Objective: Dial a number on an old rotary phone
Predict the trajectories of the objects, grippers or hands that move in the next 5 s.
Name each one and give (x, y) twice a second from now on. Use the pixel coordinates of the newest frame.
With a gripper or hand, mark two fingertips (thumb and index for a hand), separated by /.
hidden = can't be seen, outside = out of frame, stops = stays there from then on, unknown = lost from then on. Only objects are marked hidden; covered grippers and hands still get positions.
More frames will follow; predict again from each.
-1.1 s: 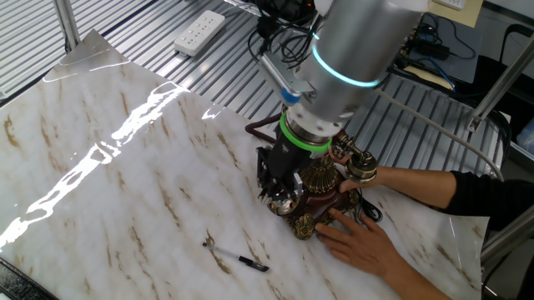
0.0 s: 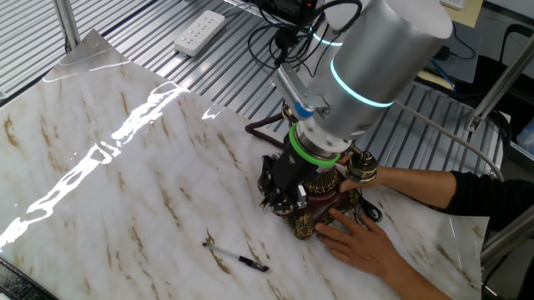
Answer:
wooden stick: (276, 195) (277, 198) (277, 201) (277, 203) (275, 204) (273, 206) (271, 208) (269, 210) (268, 211) (268, 209) (276, 189)
gripper: (266, 210)/(265, 207) (265, 213)/(264, 210) (264, 216)/(263, 213) (263, 217)/(262, 215) (262, 220)/(260, 217) (260, 223)/(258, 220) (257, 225)/(256, 222) (254, 227)/(253, 224) (253, 229)/(251, 226) (255, 222)/(253, 220) (263, 204)/(262, 201)

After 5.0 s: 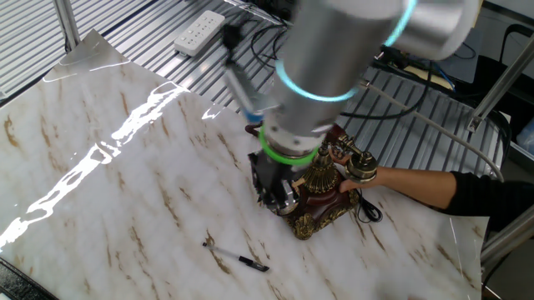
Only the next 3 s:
wooden stick: (276, 189) (280, 190) (271, 168) (266, 161) stops
human hand on the right: (340, 190)/(330, 152) (347, 187)/(337, 154) (380, 173)/(376, 166) (428, 202)/(428, 194) (438, 208)/(440, 199) (437, 208)/(439, 200) (435, 208)/(428, 203)
gripper: (262, 205)/(261, 202) (262, 206)/(260, 203) (257, 184)/(255, 181) (251, 176)/(249, 174) (252, 171)/(250, 169) stops

